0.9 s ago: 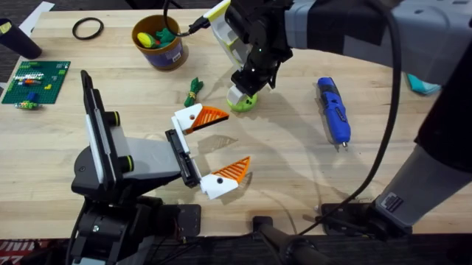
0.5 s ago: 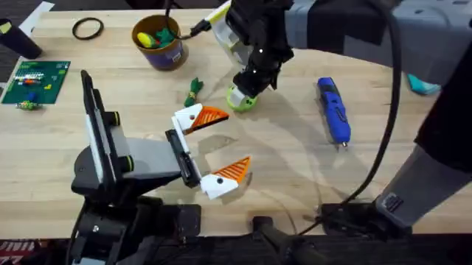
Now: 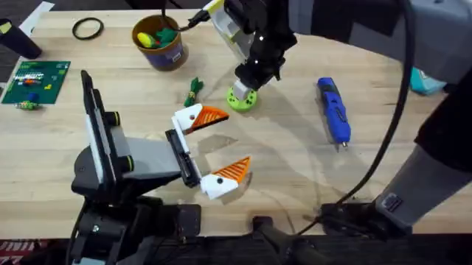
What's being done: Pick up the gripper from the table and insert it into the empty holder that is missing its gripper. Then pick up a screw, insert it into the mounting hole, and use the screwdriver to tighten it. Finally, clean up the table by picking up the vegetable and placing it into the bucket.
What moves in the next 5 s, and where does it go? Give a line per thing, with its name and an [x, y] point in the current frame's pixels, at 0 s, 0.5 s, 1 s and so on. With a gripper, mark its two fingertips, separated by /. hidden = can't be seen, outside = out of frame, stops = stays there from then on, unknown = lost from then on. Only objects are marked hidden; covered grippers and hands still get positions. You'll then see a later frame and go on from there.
right gripper: [240, 99]/[249, 96] [240, 102]/[249, 98] [240, 104]/[248, 100] [239, 107]/[249, 102] [238, 109]/[249, 102] [238, 110]/[249, 102] [240, 107]/[249, 102] [243, 106]/[249, 102] stops

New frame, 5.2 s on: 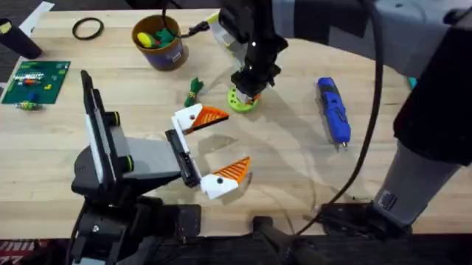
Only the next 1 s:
right gripper: [246, 105]/[251, 101] [246, 82]/[251, 78] [249, 62]/[257, 58]

